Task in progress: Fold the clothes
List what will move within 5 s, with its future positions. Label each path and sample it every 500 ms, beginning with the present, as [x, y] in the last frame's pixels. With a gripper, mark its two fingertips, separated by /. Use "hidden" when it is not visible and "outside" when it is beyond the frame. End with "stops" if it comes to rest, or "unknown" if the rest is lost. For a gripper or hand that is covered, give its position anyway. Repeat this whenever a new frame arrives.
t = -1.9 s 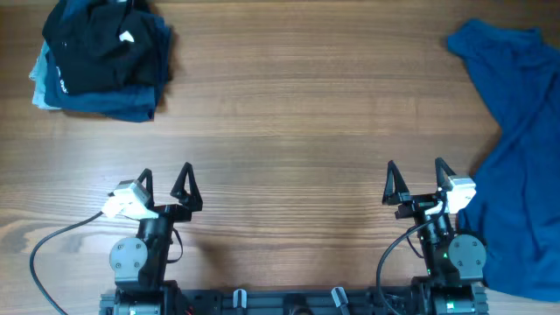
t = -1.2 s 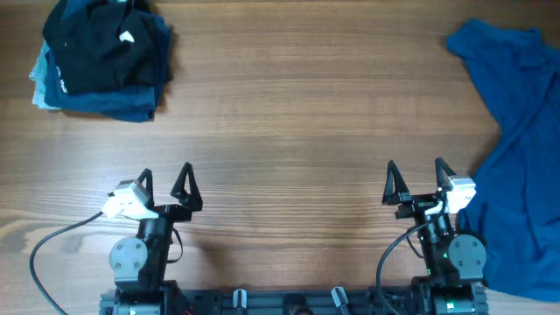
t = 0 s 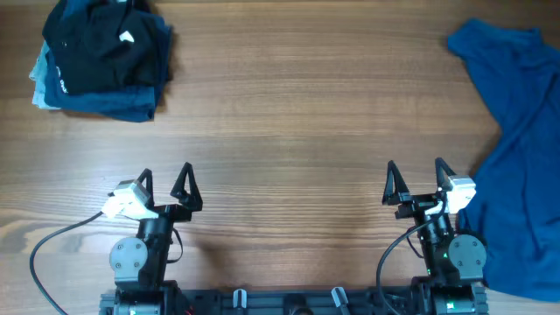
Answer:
blue t-shirt: [528, 162] [528, 162] [528, 162] [528, 162] [528, 162] [528, 162] [528, 162] [528, 162] [527, 161] [522, 156] [496, 133]
robot's right gripper: [393, 164]/[436, 160] [393, 164]/[436, 160] [407, 156]/[435, 159] [433, 85]/[474, 98] [528, 6]/outside [534, 64]/outside [533, 81]/outside [523, 87]/[548, 96] [534, 90]/[535, 91] [515, 62]/[516, 62] [422, 36]/[425, 37]

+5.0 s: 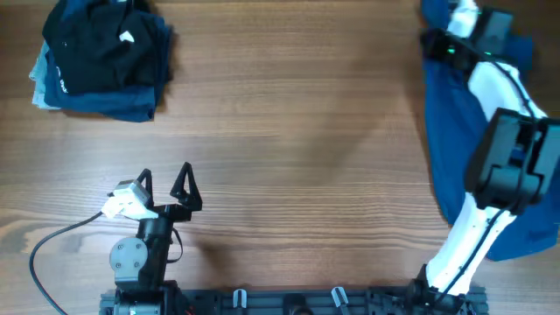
blue t-shirt: [496, 133] [468, 121] [463, 120] [463, 120] [464, 120] [462, 120] [418, 125] [373, 133] [346, 141] [330, 145] [330, 145]
robot's right gripper: [422, 36]/[425, 37] [315, 58]/[316, 58] [287, 65]/[306, 61] [330, 54]/[350, 49] [318, 69]/[337, 60] [325, 67]/[327, 67] [261, 100]/[262, 100] [183, 173]/[184, 173] [205, 147]/[228, 142] [259, 99]/[295, 97] [308, 113]/[349, 121]

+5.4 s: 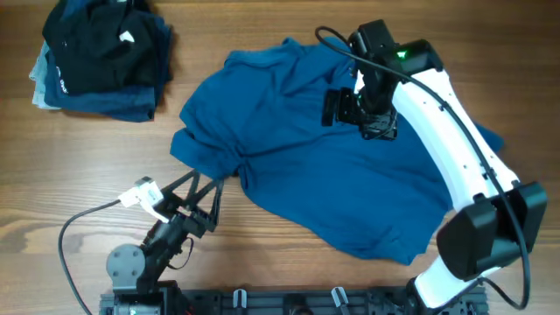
robot's left gripper: [197, 172]/[218, 179] [179, 160]/[210, 157] [178, 168]/[213, 145] [186, 180]/[219, 155] [195, 187]/[220, 165] [199, 184]/[220, 164] stops
robot's right gripper: [324, 124]/[368, 135] [337, 118]/[382, 129] [387, 111]/[429, 134] [390, 110]/[432, 132] [389, 111]/[432, 132] [388, 116]/[430, 138] [401, 132]/[445, 160] [404, 204]/[443, 238] [377, 226]/[411, 259] [373, 220]/[405, 250] [372, 225]/[402, 255]

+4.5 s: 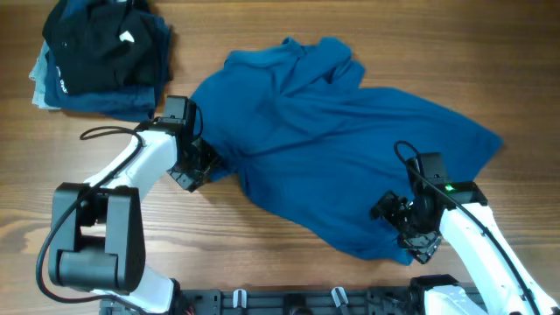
blue t-shirt: [330, 145] [330, 145] [330, 145] [330, 145] [330, 144] [324, 136] [309, 139] [306, 160] [295, 101] [301, 59] [321, 41]
robot's left gripper: [203, 184]/[219, 168] [202, 184]/[219, 167] [202, 184]/[219, 167] [203, 184]/[219, 167] [211, 176]/[212, 175] [210, 171]/[210, 171] [184, 158]/[184, 158] [132, 147]/[132, 147] outside outside [194, 41]/[195, 41]
robot's right gripper: [373, 220]/[405, 250] [372, 225]/[402, 255] [380, 235]/[393, 247] [381, 245]/[394, 259] [391, 241]/[391, 241] [404, 196]/[404, 196] [433, 135]/[433, 135] [521, 80]/[522, 80] outside outside [476, 13]/[476, 13]

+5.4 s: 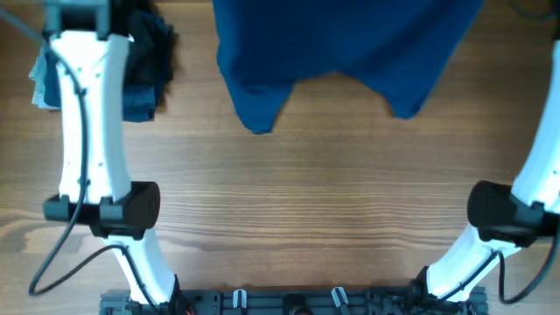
blue t-shirt: [337, 26] [314, 43] [313, 101] [312, 49] [317, 67] [375, 131] [369, 134] [362, 137] [335, 147] [307, 157] [291, 154]
robot's left gripper: outside outside outside outside [161, 48]/[166, 45] [204, 87]/[219, 79] [278, 140]/[314, 131] [303, 156]/[326, 152] [284, 167]/[284, 167] [236, 187]/[236, 187] [213, 171]/[216, 170]
robot's right gripper: outside outside outside outside [533, 9]/[533, 10] [503, 40]/[506, 42] [496, 31]/[540, 64] [482, 49]/[524, 80] [480, 54]/[522, 85] [474, 68]/[516, 99] [376, 118]/[414, 134]

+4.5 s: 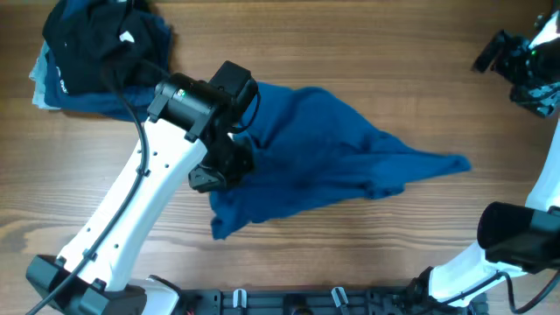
blue t-shirt: [307, 157] [291, 154] [282, 153] [280, 143] [268, 136] [252, 155] [243, 168] [240, 169] [240, 169] [239, 167] [252, 149]
robot's left gripper: [236, 187]/[236, 187] [213, 171]/[216, 170] [192, 162]/[194, 162] [196, 151]/[196, 151] [177, 107]/[178, 107] [164, 110]/[165, 110] [168, 103]/[169, 103] [153, 111]/[153, 111] [153, 111]/[153, 110] [153, 110]/[153, 110] [168, 91]/[168, 91]
robot's right gripper: [474, 68]/[516, 99] [376, 118]/[414, 134] [361, 147]/[392, 158] [368, 150]/[368, 150] [410, 79]/[414, 80] [404, 91]/[420, 97] [343, 164]/[363, 168] [319, 224]/[347, 227] [313, 225]/[341, 230] [323, 231]/[325, 231] [357, 134]/[357, 134]

